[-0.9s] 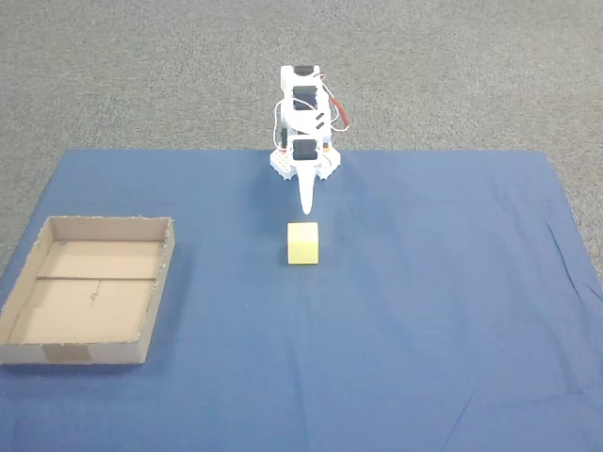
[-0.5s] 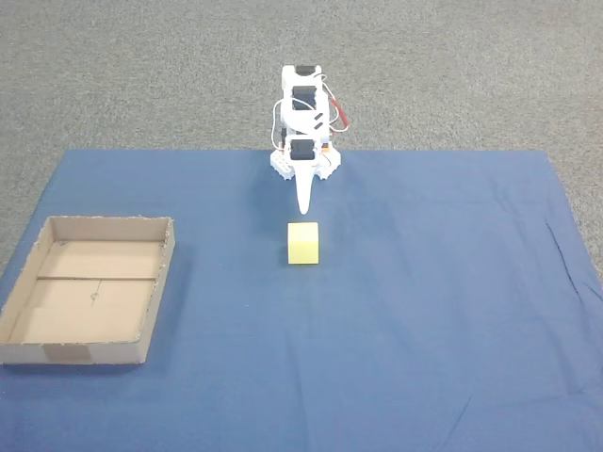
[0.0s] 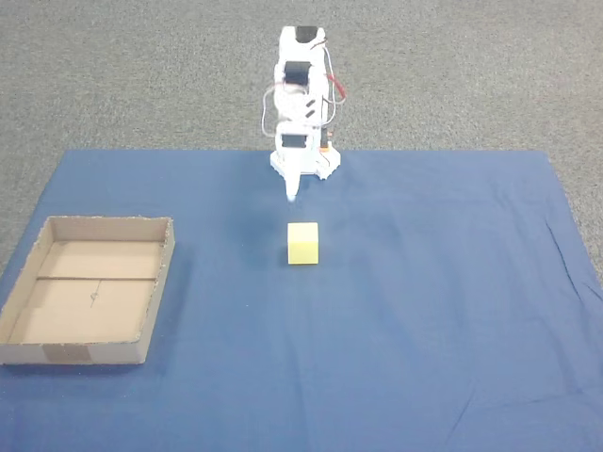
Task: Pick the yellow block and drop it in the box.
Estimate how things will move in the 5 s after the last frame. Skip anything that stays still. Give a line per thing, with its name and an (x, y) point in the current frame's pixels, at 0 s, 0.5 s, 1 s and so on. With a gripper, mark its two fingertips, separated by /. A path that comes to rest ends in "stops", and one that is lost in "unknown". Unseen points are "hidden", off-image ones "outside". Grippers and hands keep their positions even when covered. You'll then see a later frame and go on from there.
yellow block: (302, 243) (302, 243) (303, 239) (230, 155) (157, 217) (111, 257) (105, 264) (100, 272) stops
white robot gripper: (291, 200)/(293, 192) (296, 261)/(298, 234) (305, 261)/(303, 233) (219, 164)/(236, 155) (137, 228)/(163, 216) (119, 258)/(145, 246) (197, 237)/(212, 229) (275, 216)/(278, 212) (300, 212)/(300, 209) (309, 213)/(309, 209) (308, 213)/(308, 209)

